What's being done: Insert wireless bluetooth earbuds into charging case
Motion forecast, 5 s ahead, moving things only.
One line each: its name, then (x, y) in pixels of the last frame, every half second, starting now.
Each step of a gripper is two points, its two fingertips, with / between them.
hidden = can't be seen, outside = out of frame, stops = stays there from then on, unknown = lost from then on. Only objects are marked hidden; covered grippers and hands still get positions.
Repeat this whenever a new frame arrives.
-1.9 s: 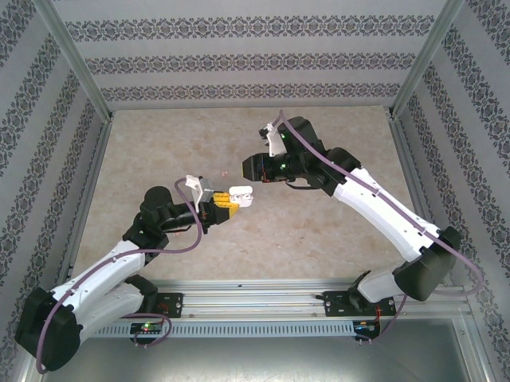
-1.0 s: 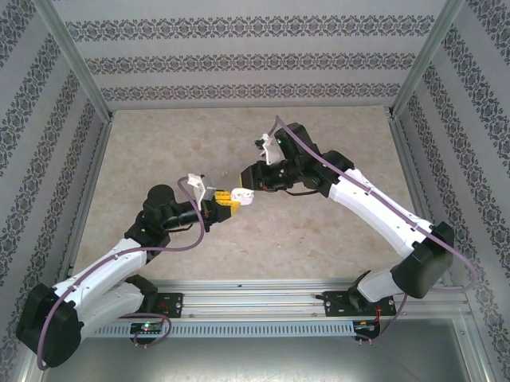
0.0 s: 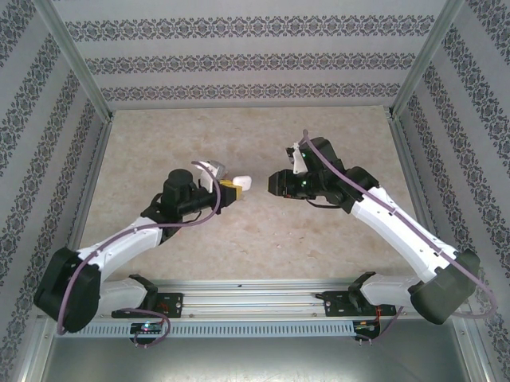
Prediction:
white charging case: (241, 183) (253, 180) (265, 178) (275, 176) (275, 177) (276, 177) (276, 177) (276, 177) (276, 177) hidden (276, 177)
pink charging case: hidden hidden hidden (213, 202) (213, 202) (213, 202) (213, 202) hidden hidden (225, 208) hidden
robot's left gripper: (236, 185)/(238, 186) (249, 179)/(250, 179) (267, 175)/(269, 176) (266, 177)/(274, 179) (250, 160)/(264, 166) (205, 184)/(220, 192) (203, 196)/(213, 211) (210, 202)/(221, 212) (228, 213)/(241, 218) (186, 206)/(203, 205) (177, 214)/(193, 210)
robot's right gripper: (268, 184)/(277, 186) (278, 190)/(288, 191) (289, 193)/(299, 195) (292, 192)/(301, 194) (292, 196)/(302, 199) (275, 207)/(286, 209) (269, 206)/(281, 208) (269, 206)/(281, 208) (267, 207)/(280, 209) (234, 210)/(251, 205) (217, 214)/(233, 208)

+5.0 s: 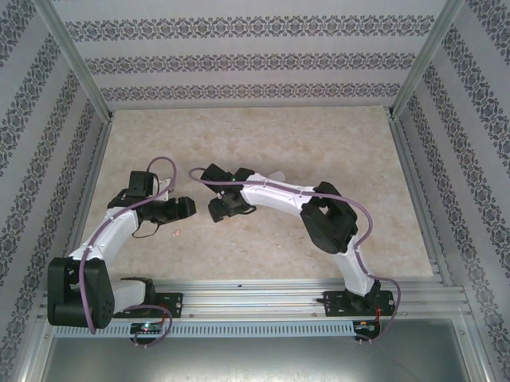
pink charging case: hidden hidden hidden (213, 201) (217, 207) (217, 205) (218, 201) (220, 194) (218, 180) (215, 172) (213, 170)
robot's left gripper: (177, 214)/(193, 210) (177, 216)/(192, 211) (179, 213)/(192, 207) (185, 196)/(194, 191) (191, 195)/(199, 190) (210, 200)/(217, 195) (217, 198)/(220, 194) (218, 189)/(220, 187) (213, 172)/(214, 169) (209, 164)/(210, 161) (209, 162)/(209, 159)
robot's right gripper: (217, 214)/(233, 208) (217, 217)/(229, 211) (222, 219)/(230, 214) (212, 211)/(218, 204) (216, 218)/(222, 211) (215, 215)/(222, 208) (217, 210)/(223, 203) (221, 199)/(234, 190) (235, 178)/(249, 182) (216, 170)/(226, 178) (211, 166)/(215, 172)

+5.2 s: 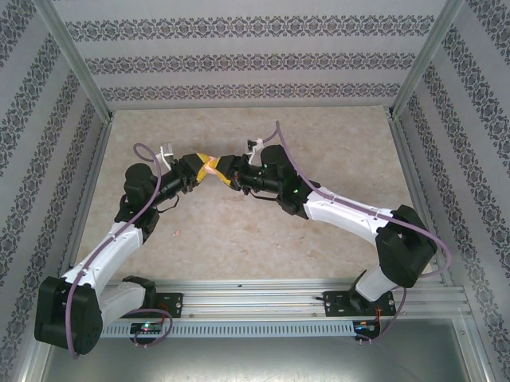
pink charging case: (212, 167) (221, 162) (230, 174) (229, 177) (228, 180) (227, 182) (227, 181) (226, 182) (226, 182) (225, 186) (225, 189)
robot's left gripper: (208, 161)/(208, 157) (210, 168)/(215, 167) (214, 175)/(221, 194) (220, 172)/(225, 188) (224, 173)/(227, 187) (228, 173)/(230, 189) (229, 174)/(231, 189) (229, 177)/(231, 188) (230, 179)/(230, 187) (228, 180)/(228, 188) (228, 187)/(227, 194)
robot's right gripper: (211, 165)/(214, 170) (223, 163)/(225, 168) (234, 174)/(236, 178) (233, 181)/(236, 185) (232, 182)/(235, 186) (231, 182)/(234, 186) (230, 182)/(233, 186) (229, 184)/(232, 188) (227, 182)/(232, 188) (230, 179)/(239, 175) (227, 195)/(235, 183)

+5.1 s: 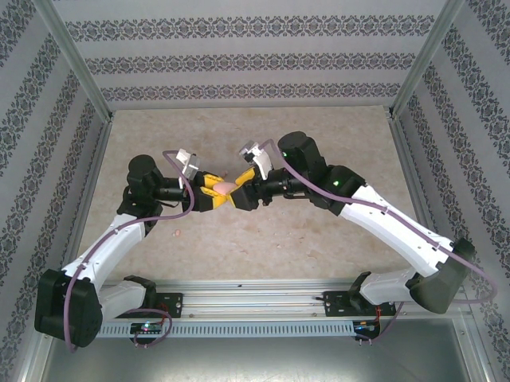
robot's right gripper: (226, 195)/(235, 182) (225, 195)/(230, 187) (228, 186)/(231, 183) (228, 180)/(232, 178) (230, 169)/(236, 168) (232, 164)/(240, 163) (231, 166)/(242, 164) (235, 165)/(247, 163) (227, 187)/(241, 176) (226, 188)/(239, 172) (226, 183)/(238, 170)

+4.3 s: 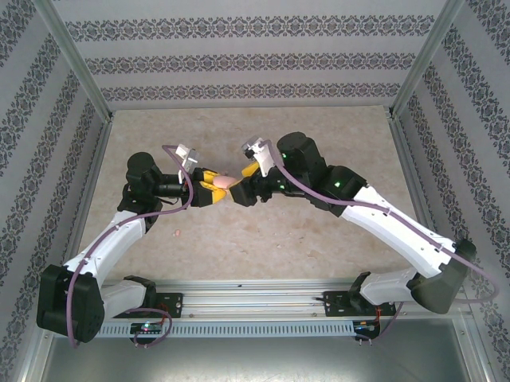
pink charging case: (225, 184) (224, 182) (224, 180) (223, 180) (222, 183) (221, 186) (221, 186) (221, 185) (219, 183) (212, 175) (195, 159)
robot's left gripper: (227, 182)/(226, 188) (226, 182)/(225, 188) (226, 182)/(225, 188) (225, 182)/(224, 188) (222, 181)/(221, 197) (220, 185)/(220, 202) (222, 186)/(221, 199) (221, 189)/(221, 196) (219, 186)/(220, 192) (211, 180)/(213, 185) (192, 165)/(196, 167)
robot's right gripper: (228, 187)/(241, 172) (225, 187)/(238, 171) (228, 172)/(239, 164) (225, 173)/(226, 172) (222, 174)/(224, 173) (224, 178)/(225, 176) (223, 180)/(224, 179) (221, 182)/(225, 175) (220, 182)/(231, 168) (230, 178)/(243, 171) (214, 215)/(223, 215)

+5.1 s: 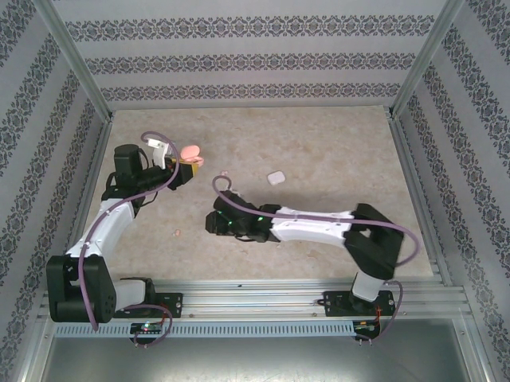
pink charging case: (191, 156) (189, 154) (186, 153) (184, 151) (184, 151) (184, 151) (184, 150) (195, 159) (215, 175) (220, 183) hidden
robot's left gripper: (189, 163)/(194, 165) (187, 160)/(191, 162) (183, 158)/(188, 160) (182, 158)/(187, 160) (182, 158)/(187, 159) (182, 157)/(187, 159) (182, 157)/(187, 159) (191, 162)/(195, 164) (219, 183)/(222, 189) stops
robot's right gripper: (207, 223)/(216, 224) (176, 224)/(183, 226) (170, 224)/(178, 225) (171, 227)/(178, 228) (172, 228)/(179, 229) (172, 231)/(179, 231) (178, 231)/(182, 232) (234, 221)/(237, 222) (248, 188)/(251, 188) (231, 183)/(234, 183) (219, 184)/(222, 184)

